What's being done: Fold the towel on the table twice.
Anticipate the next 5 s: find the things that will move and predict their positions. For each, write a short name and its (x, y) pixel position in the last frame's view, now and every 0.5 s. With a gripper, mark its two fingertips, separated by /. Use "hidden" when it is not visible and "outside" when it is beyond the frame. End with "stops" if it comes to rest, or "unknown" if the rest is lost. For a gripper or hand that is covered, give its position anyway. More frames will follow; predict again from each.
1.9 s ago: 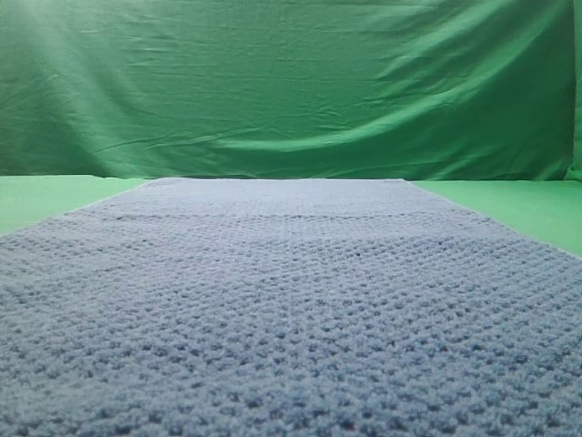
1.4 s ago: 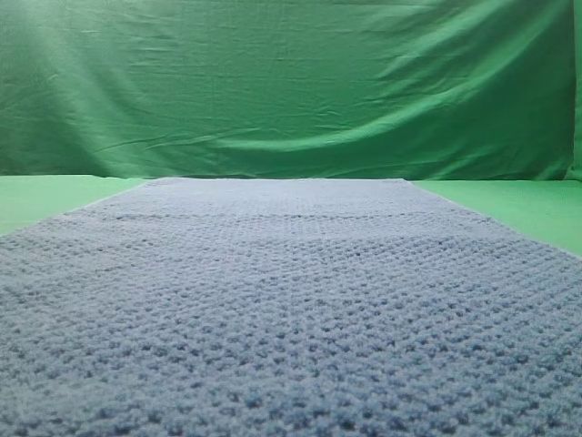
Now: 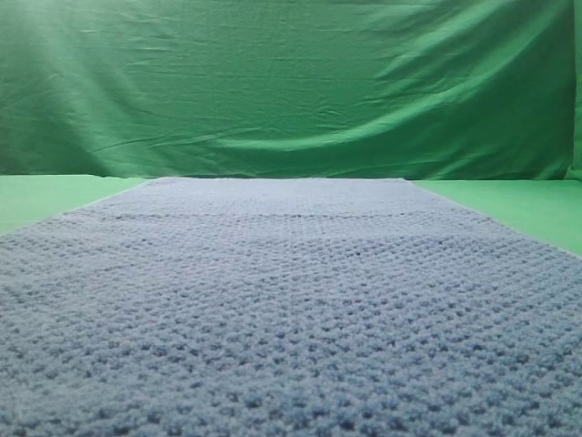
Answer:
blue knitted towel: (289, 319) (289, 319) (289, 319) (289, 319) (289, 319) (289, 319) (289, 319) (289, 319) (289, 316) (289, 306) (289, 297)
left gripper: outside outside outside (35, 115)/(51, 110) (40, 158)/(82, 150) (33, 197)/(103, 185) (27, 219)/(114, 205) (33, 218)/(116, 211) (46, 208)/(115, 210) (81, 172)/(124, 174) (115, 136)/(133, 137)
right gripper: outside outside outside (506, 119)/(519, 121) (466, 176)/(510, 174) (431, 206)/(506, 203) (410, 217)/(503, 214) (408, 218)/(495, 217) (412, 211)/(485, 207) (424, 186)/(469, 182) (435, 161)/(453, 158)

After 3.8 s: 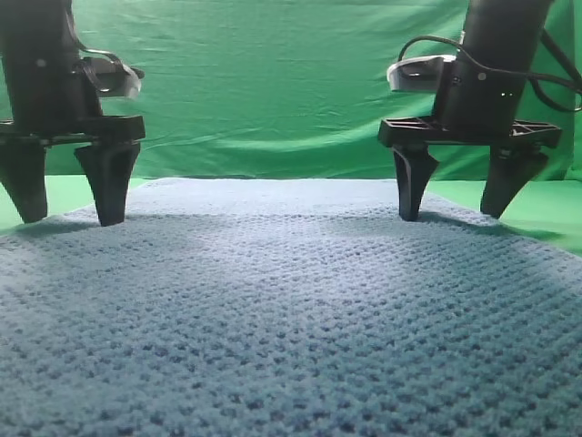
blue knitted towel: (289, 319) (289, 309) (289, 300) (293, 208) (296, 103) (294, 99) (294, 101) (291, 111) (291, 128) (294, 174) (294, 200)
left gripper: (35, 219)/(112, 222) (69, 184)/(121, 186) (104, 148)/(130, 149) (124, 127)/(135, 128) outside outside outside outside outside outside (53, 127)/(69, 125)
right gripper: (408, 218)/(490, 215) (420, 194)/(474, 190) (432, 169)/(458, 166) (438, 155)/(449, 152) outside outside outside outside outside (553, 46)/(572, 49) (490, 113)/(504, 112)

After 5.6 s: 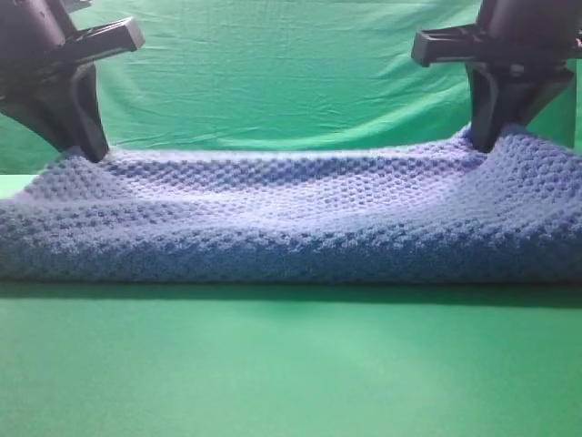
blue knitted towel: (298, 216) (295, 230) stops
left gripper: (83, 158)/(98, 157) (64, 95)/(128, 76) outside outside outside outside outside outside outside outside outside
right gripper: (481, 149)/(496, 147) (464, 82)/(541, 78) outside outside outside outside outside outside outside outside outside

